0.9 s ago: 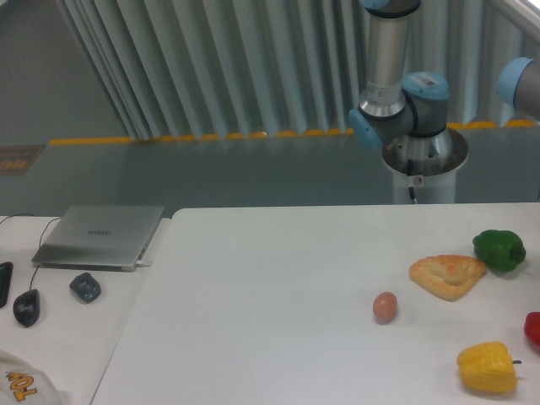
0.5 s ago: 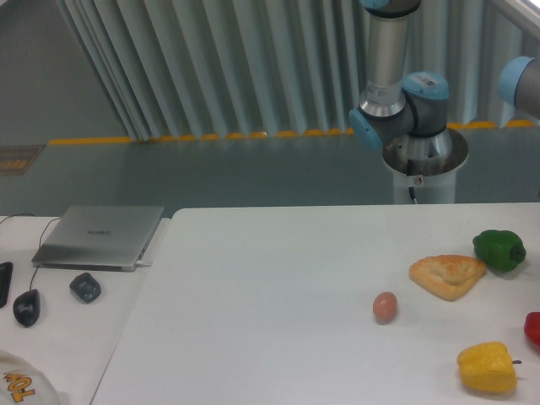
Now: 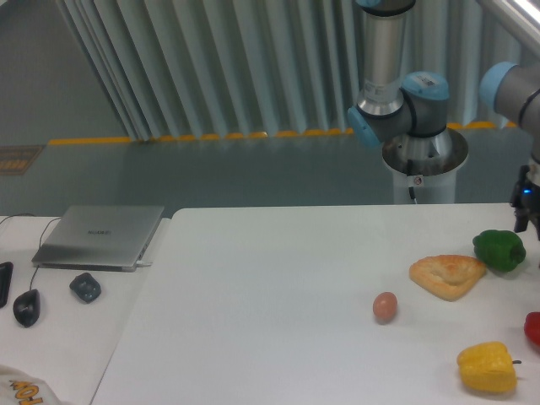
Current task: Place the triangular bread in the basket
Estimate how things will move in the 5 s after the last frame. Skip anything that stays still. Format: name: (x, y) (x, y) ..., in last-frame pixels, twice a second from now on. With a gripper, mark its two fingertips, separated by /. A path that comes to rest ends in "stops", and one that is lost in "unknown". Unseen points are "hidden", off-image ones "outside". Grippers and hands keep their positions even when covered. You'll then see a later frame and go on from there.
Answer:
triangular bread: (447, 276) (447, 276) (447, 276) (447, 276) (448, 277) (450, 279) (456, 280) (476, 276) (519, 276) hidden hidden
gripper: outside/(518, 230) (500, 267)/(480, 234) (464, 276)/(448, 242) (467, 280)/(451, 246) (467, 285)/(452, 251) (464, 281)/(455, 261) (463, 272)/(462, 270) (481, 264)/(480, 262) outside outside outside

